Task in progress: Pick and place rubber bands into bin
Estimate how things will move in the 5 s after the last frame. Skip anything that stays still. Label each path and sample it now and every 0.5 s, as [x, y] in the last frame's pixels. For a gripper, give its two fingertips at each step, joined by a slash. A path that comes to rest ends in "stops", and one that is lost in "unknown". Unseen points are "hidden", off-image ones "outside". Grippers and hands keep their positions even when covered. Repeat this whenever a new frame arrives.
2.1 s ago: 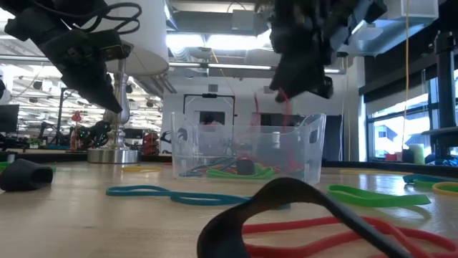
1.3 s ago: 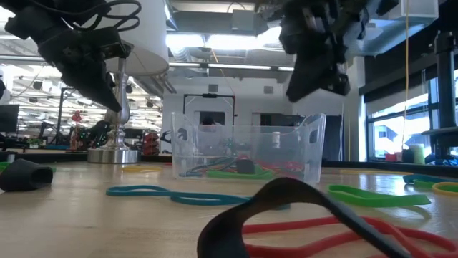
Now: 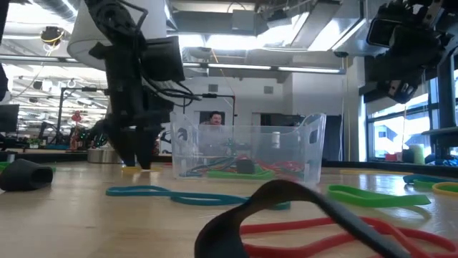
yellow rubber band: [141, 169] [131, 167] [143, 128] [220, 96] [248, 137] [248, 162] [249, 165] stops
robot's left gripper: [131, 169]/[146, 171] [127, 176]/[134, 178] [155, 126]/[155, 126] [234, 48]/[234, 48] [245, 103]/[245, 103] [270, 114]/[275, 111] [256, 104]/[264, 101] [218, 78]/[219, 78] [188, 70]/[188, 70] [136, 59]/[136, 59] [87, 91]/[87, 91]
robot's right gripper: [372, 76]/[371, 77] [373, 75]/[372, 76] [374, 77]/[373, 79] [373, 78]/[372, 79] [373, 78]/[372, 79] [373, 78]/[372, 79] [374, 80]/[373, 81] [384, 97]/[384, 98] [425, 121]/[425, 122] [421, 105]/[421, 105] outside

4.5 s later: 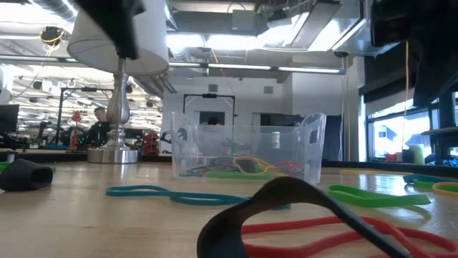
wide black rubber band: [26, 176] [26, 176] [26, 176] [26, 176] [26, 176] [75, 116] [125, 57] [238, 34] [267, 101] [277, 147] [278, 161]
robot's left gripper: [136, 59]/[136, 59] [87, 91]/[87, 91] [78, 102]/[75, 101] [62, 105]/[50, 103] [81, 92]/[54, 89] [64, 175]/[25, 182] [57, 133]/[54, 133] [241, 39]/[241, 38] [282, 110]/[283, 109] [270, 93]/[275, 87] [205, 62]/[204, 62]
robot's right gripper: [421, 105]/[421, 105] outside outside outside [428, 112]/[427, 114] [417, 112]/[416, 114] [417, 112]/[415, 114] [418, 133]/[416, 134] [433, 146]/[430, 146] [437, 154]/[434, 154] [367, 103]/[367, 103]

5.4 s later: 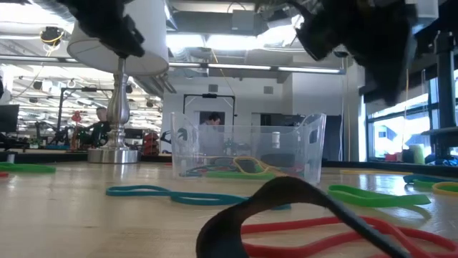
blue rubber band: hidden hidden hidden hidden hidden hidden hidden [256, 131] [256, 142] [256, 153] [256, 160]
robot's left gripper: [143, 54]/[143, 54] [129, 51]/[129, 51] [122, 46]/[122, 46] [127, 49]/[126, 49] [131, 51]/[131, 51] [123, 47]/[123, 47] [122, 50]/[122, 50] [118, 54]/[118, 54] [121, 56]/[121, 56] [141, 57]/[141, 57] [105, 72]/[105, 72]
robot's right gripper: [392, 105]/[392, 105] outside outside outside outside [365, 68]/[365, 68] [250, 87]/[250, 87] [261, 121]/[264, 121] [263, 115]/[271, 117] [268, 67]/[270, 74] [338, 100]/[339, 106]

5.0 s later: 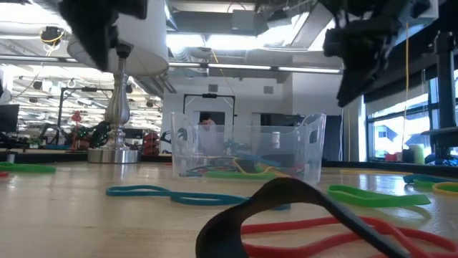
red rubber band: [2, 174] [2, 174] [2, 174] [2, 174] [3, 174] [5, 174] [6, 174] [6, 174] [7, 174] [9, 174] [29, 150]
robot's left gripper: [105, 72]/[105, 72] [21, 109]/[27, 106] outside outside outside outside outside outside outside outside [33, 120]/[33, 120]
robot's right gripper: [338, 100]/[339, 106] [349, 101]/[350, 109] [349, 101]/[349, 108] [349, 101]/[349, 108] [349, 101]/[349, 108] [349, 101]/[348, 108] [349, 101]/[348, 108] [344, 98]/[344, 105] stops

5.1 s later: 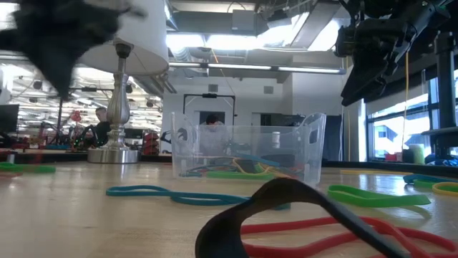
red rubber band: [34, 143] [179, 80] [186, 99] [193, 118] [202, 148] [203, 162] stops
robot's left gripper: [67, 103]/[67, 103] [194, 56]/[194, 56] [228, 61]/[228, 61] [191, 77]/[191, 77] [206, 132]/[206, 132] [202, 140]/[201, 139] [199, 84]/[199, 83] [187, 102]/[187, 102] [154, 115]/[154, 115] [140, 124]/[140, 124] [142, 124]/[142, 124]
robot's right gripper: [342, 97]/[342, 104] [341, 96]/[342, 104] [341, 96]/[342, 104] [341, 96]/[342, 104] [340, 95]/[341, 103] [340, 95]/[341, 103] [337, 94]/[339, 102] [328, 86]/[330, 95] [264, 75]/[269, 83] [246, 146]/[255, 148] [252, 174]/[260, 174]

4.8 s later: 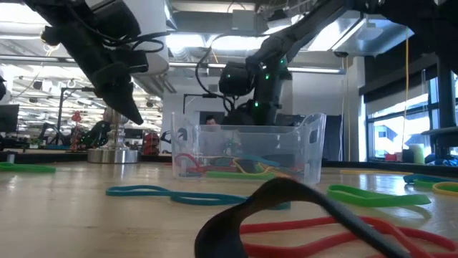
green rubber band: hidden hidden [271, 122] [254, 99] [228, 137] [226, 148] [224, 155] stops
robot's left gripper: [141, 124]/[141, 124] [142, 124]/[142, 124] [142, 123]/[142, 123] [146, 109]/[146, 109] [143, 103]/[143, 103] [141, 102]/[141, 102] [160, 93]/[160, 93] [194, 113]/[195, 114] [186, 134]/[190, 134] [179, 153]/[186, 155] [184, 153]/[191, 155]
robot's right gripper: [248, 166]/[257, 166] [259, 171]/[260, 171] [265, 109]/[265, 109] [237, 92]/[237, 92] [220, 132]/[222, 133] [215, 129]/[224, 133] [245, 78]/[250, 83] [285, 79]/[290, 81] [309, 90]/[315, 98] [315, 96]/[321, 105] [315, 96]/[321, 105]

